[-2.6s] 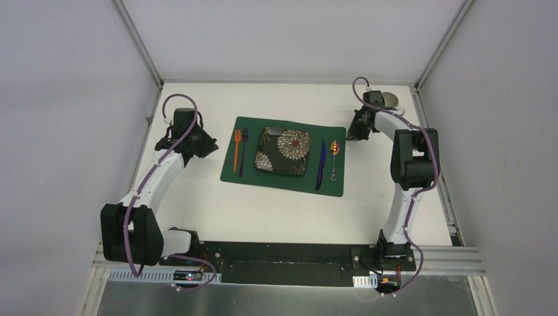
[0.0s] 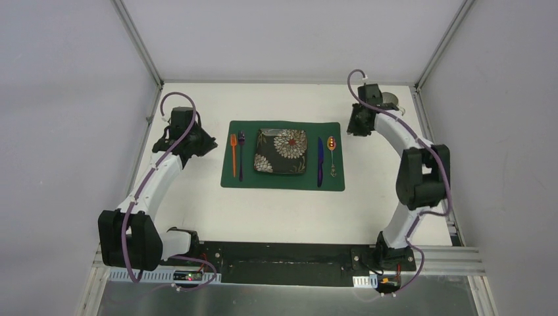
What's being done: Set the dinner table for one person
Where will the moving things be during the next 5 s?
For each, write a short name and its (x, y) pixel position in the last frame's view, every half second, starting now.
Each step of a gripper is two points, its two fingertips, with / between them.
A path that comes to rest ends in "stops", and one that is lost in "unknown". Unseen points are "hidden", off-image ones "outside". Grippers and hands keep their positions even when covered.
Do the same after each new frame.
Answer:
square floral plate: (281, 151) (280, 152) (279, 154) (278, 155) (278, 156) (277, 157) (276, 159) stops
left gripper: (217, 146)/(214, 139) (219, 146)/(217, 140) (221, 147)/(220, 140) (223, 148)/(222, 141) (225, 148)/(225, 142) (227, 149)/(228, 143) (230, 149)/(230, 144) (232, 150)/(233, 144) (234, 151)/(236, 145) stops
right gripper: (347, 131)/(351, 134) (341, 135)/(345, 139) (336, 139)/(340, 143) (330, 144)/(334, 147) (324, 148)/(328, 152) (318, 152)/(322, 156) (313, 156)/(316, 160) (307, 161)/(310, 165) (301, 165)/(304, 169) (296, 168)/(298, 173) (299, 163)/(298, 172)

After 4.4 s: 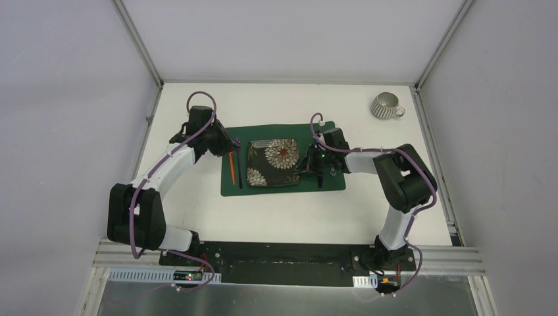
left gripper: (235, 151)/(238, 146) (235, 151)/(238, 146) (236, 151)/(238, 146) (237, 151)/(239, 146) (239, 152)/(241, 148) (240, 152)/(242, 148) (240, 152)/(242, 147) (243, 151)/(246, 146) (246, 150)/(249, 145) stops
right gripper: (296, 168)/(299, 173) (296, 168)/(295, 177) (318, 131)/(327, 139) (366, 107)/(376, 115) (387, 108)/(392, 115) (401, 111)/(405, 116) (401, 109)/(405, 114) (399, 109)/(404, 114) (406, 99)/(408, 109) (408, 86)/(415, 100) (398, 88)/(406, 101)

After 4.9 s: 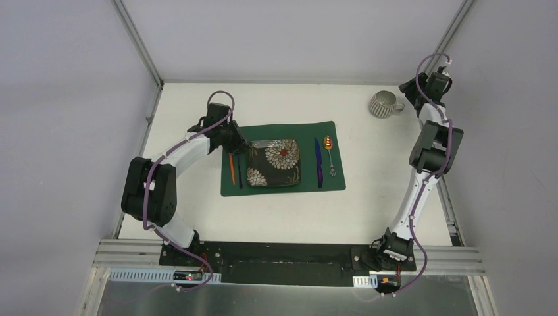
striped grey mug: (384, 104) (380, 106) (378, 106) (374, 105) (364, 103) stops
right gripper: (398, 86)/(407, 100) (393, 96)/(400, 108) (392, 100)/(399, 109) (387, 105)/(393, 113) (375, 111)/(380, 119) (372, 105)/(377, 112) (371, 109)/(376, 115) (368, 112)/(373, 117) (362, 115)/(369, 120) stops

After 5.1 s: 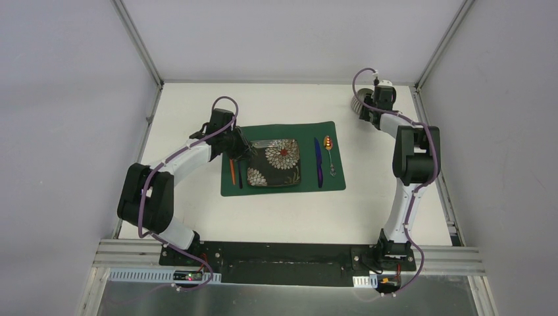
striped grey mug: (364, 102) (364, 101) (366, 101) (366, 101) (366, 100) (366, 100) (367, 100) (367, 104) (356, 111) (335, 111) (319, 117)
right gripper: (360, 115)/(367, 119) (366, 109)/(371, 114) (365, 109)/(371, 113) (363, 110)/(369, 114) (361, 113)/(366, 116) (361, 113)/(366, 116) (363, 113)/(367, 116) (362, 118)/(366, 121) (353, 125)/(358, 127) (335, 126)/(339, 127) (320, 131)/(324, 132)

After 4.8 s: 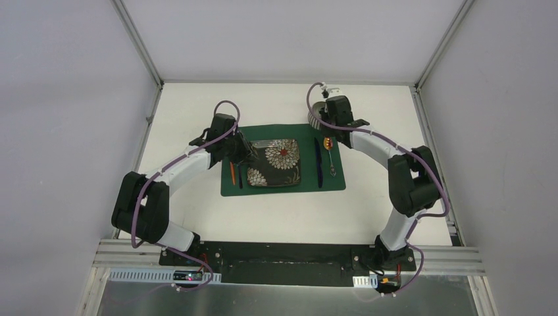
striped grey mug: (321, 116) (315, 119) (309, 122) (307, 123) (310, 123) (315, 123) stops
left gripper: (253, 161)/(256, 155) (253, 161)/(256, 155) (253, 161)/(256, 155) (253, 161)/(256, 155) (253, 161)/(256, 155) (253, 161)/(256, 155) (252, 160)/(256, 155) (246, 159)/(249, 153) (229, 156)/(231, 147) (217, 157)/(219, 145) (214, 157)/(218, 145)
right gripper: (322, 130)/(326, 131) (316, 133)/(321, 134) (311, 136)/(315, 137) (309, 138)/(313, 139) (311, 138)/(316, 139) (316, 138)/(321, 139) (316, 138)/(324, 139) (324, 138)/(335, 139) (348, 134)/(358, 139) (359, 153)/(367, 158) (353, 158)/(360, 164)

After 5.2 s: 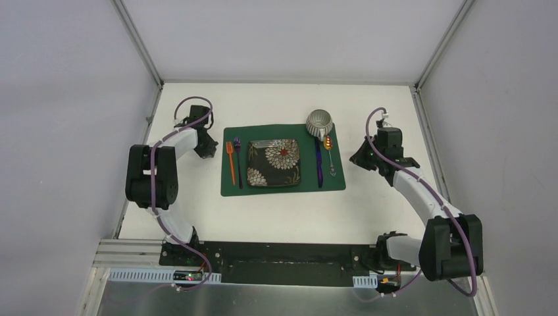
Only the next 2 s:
left gripper: (213, 157)/(217, 144) (217, 145)/(221, 133) (221, 133)/(225, 123) stops

